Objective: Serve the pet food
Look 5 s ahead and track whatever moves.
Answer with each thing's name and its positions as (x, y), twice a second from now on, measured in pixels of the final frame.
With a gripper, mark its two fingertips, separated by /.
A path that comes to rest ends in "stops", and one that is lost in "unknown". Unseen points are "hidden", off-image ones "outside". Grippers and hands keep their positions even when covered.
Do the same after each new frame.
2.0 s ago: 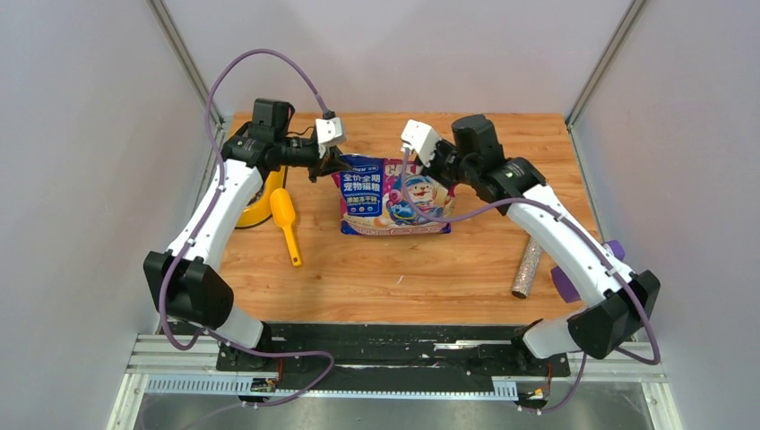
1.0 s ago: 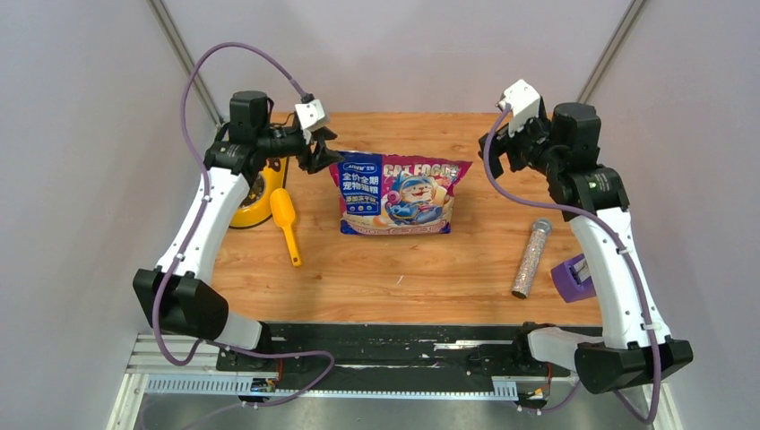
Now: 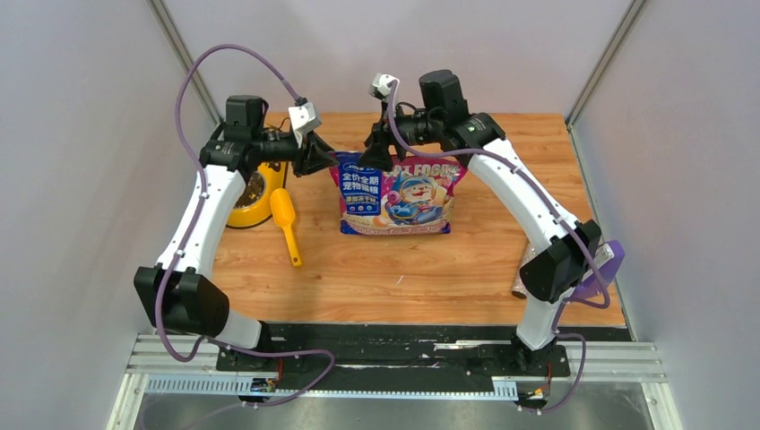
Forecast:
robot's left gripper: (337, 155)/(339, 162) (343, 163)/(343, 165) (343, 164)/(343, 165) (343, 163)/(343, 163) (341, 165)/(341, 165) (341, 165)/(341, 165) (340, 164)/(340, 164) (325, 146)/(331, 162) (331, 155)/(334, 164) (333, 161)/(333, 161) (335, 160)/(335, 160)
robot's right gripper: (357, 164)/(364, 146) (344, 165)/(347, 156) (347, 161)/(348, 158) (347, 161)/(347, 159) (355, 163)/(356, 161) (399, 165)/(400, 164) (474, 163)/(475, 162) (475, 147)/(502, 122) (366, 168)/(376, 140) (351, 165)/(354, 154) (370, 165)/(370, 164)

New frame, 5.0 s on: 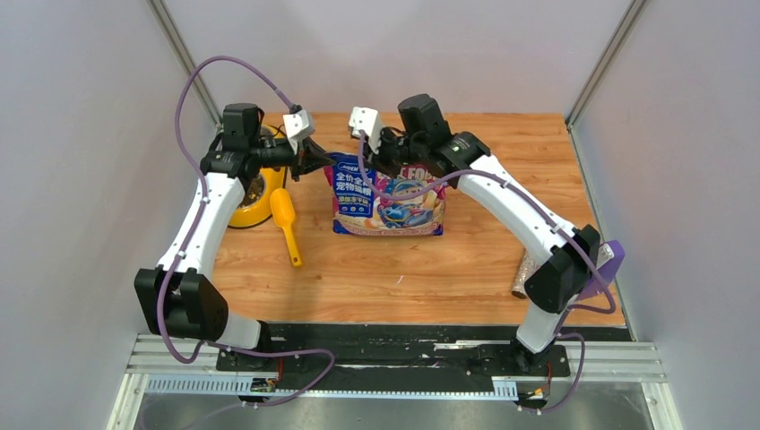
robot's left gripper: (335, 160)/(335, 160) (335, 161)/(335, 161) (331, 161)/(331, 161) (328, 152)/(332, 165) (332, 162)/(332, 162) (332, 162)/(332, 162) (332, 161)/(332, 161) (329, 163)/(329, 163) (329, 162)/(329, 162) (314, 150)/(320, 163) (258, 148)/(290, 153)
robot's right gripper: (365, 164)/(366, 163) (425, 164)/(426, 162) (509, 156)/(510, 155) (409, 154)/(426, 126) (351, 164)/(354, 155) (334, 162)/(335, 158) (332, 162)/(333, 160) (362, 165)/(363, 163) (426, 164)/(426, 163) (498, 163)/(507, 157) (502, 154)/(533, 154)

